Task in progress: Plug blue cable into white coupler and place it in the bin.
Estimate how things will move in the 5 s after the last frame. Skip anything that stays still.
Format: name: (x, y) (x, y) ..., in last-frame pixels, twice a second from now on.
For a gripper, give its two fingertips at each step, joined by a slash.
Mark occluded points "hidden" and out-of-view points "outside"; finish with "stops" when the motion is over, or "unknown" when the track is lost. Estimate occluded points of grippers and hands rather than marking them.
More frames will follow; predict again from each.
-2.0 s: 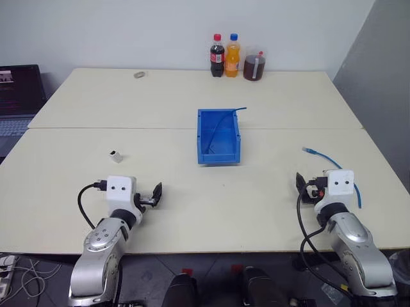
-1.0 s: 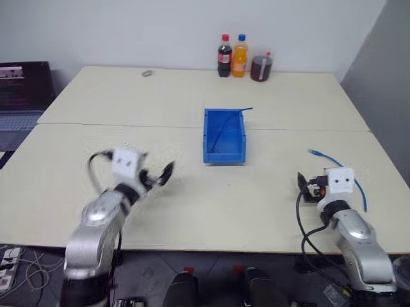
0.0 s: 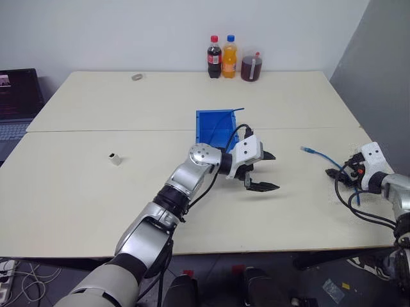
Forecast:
blue network cable: (337, 167) (336, 166) (331, 166) (280, 186) (214, 192) (214, 194) (213, 195) (214, 196) (224, 188) (248, 164) (272, 140)
left gripper: (280, 187)/(276, 158) (279, 184)/(275, 155) (275, 175)/(268, 146) (197, 191)/(183, 167) (172, 220)/(152, 202) (167, 206)/(150, 186) (172, 209)/(164, 185) (173, 205)/(171, 192) (180, 197)/(179, 192) (200, 183)/(199, 179) (220, 169)/(218, 165)
right gripper: (325, 171)/(349, 160) (331, 166)/(334, 164) (326, 166)/(328, 164) (268, 182)/(269, 179) (207, 189)/(209, 184) (215, 190)/(220, 172) (226, 196)/(234, 171) (235, 190)/(246, 167) (234, 184)/(245, 164) (228, 174)/(233, 162) (221, 164)/(221, 160)

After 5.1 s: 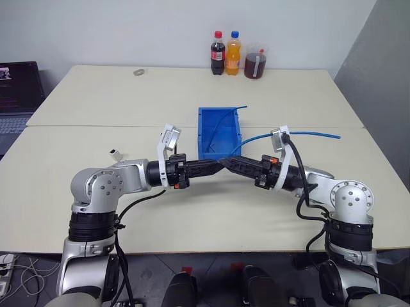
blue network cable: (277, 136) (275, 135) (276, 134) (281, 130) (280, 128) (281, 124) (283, 124) (285, 123) (286, 126) (285, 127) (273, 125)
white coupler: (116, 155) (116, 155) (116, 155) (115, 155) (115, 155) hidden hidden hidden hidden hidden (206, 195)
left gripper: (224, 166)/(222, 162) (225, 165)/(223, 162) (224, 166)/(221, 163) (213, 173)/(206, 163) (173, 166)/(149, 160) (137, 157)/(105, 164) (134, 153)/(107, 165) (126, 152)/(106, 163) (122, 157)/(109, 162) (137, 169)/(130, 167) (210, 202)/(205, 192)
right gripper: (220, 162)/(219, 159) (220, 161)/(220, 159) (223, 159)/(223, 156) (229, 153)/(229, 151) (230, 153)/(230, 151) (231, 152)/(231, 149) (233, 152)/(233, 149) (236, 151)/(236, 148) (237, 154)/(237, 152) (235, 157)/(235, 154) (224, 162)/(225, 158)

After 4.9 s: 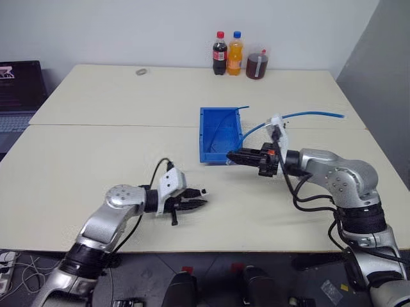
blue network cable: (277, 120) (258, 145) (252, 150) (247, 154) (244, 154) (240, 152) (242, 154) (238, 155) (250, 118) (253, 98) (251, 107)
white coupler: (204, 194) (215, 195) (215, 195) (215, 196) (215, 197) (214, 198) (214, 199) (211, 199) (213, 162) (215, 138) (218, 139)
left gripper: (208, 201)/(203, 193) (217, 202)/(215, 192) (218, 202)/(215, 192) (218, 202)/(215, 192) (217, 203)/(214, 193) (216, 204)/(214, 194) (216, 204)/(214, 194) (214, 204)/(211, 194) (211, 186)/(198, 165) (205, 165)/(185, 147) (197, 154)/(172, 142)
right gripper: (226, 157)/(227, 153) (215, 183)/(217, 177) (213, 186)/(214, 180) (211, 189)/(213, 183) (211, 192)/(211, 185) (211, 194)/(210, 187) (211, 195)/(210, 189) (208, 195)/(208, 189) (211, 155)/(212, 150) (216, 126)/(216, 122) (220, 120)/(220, 116)

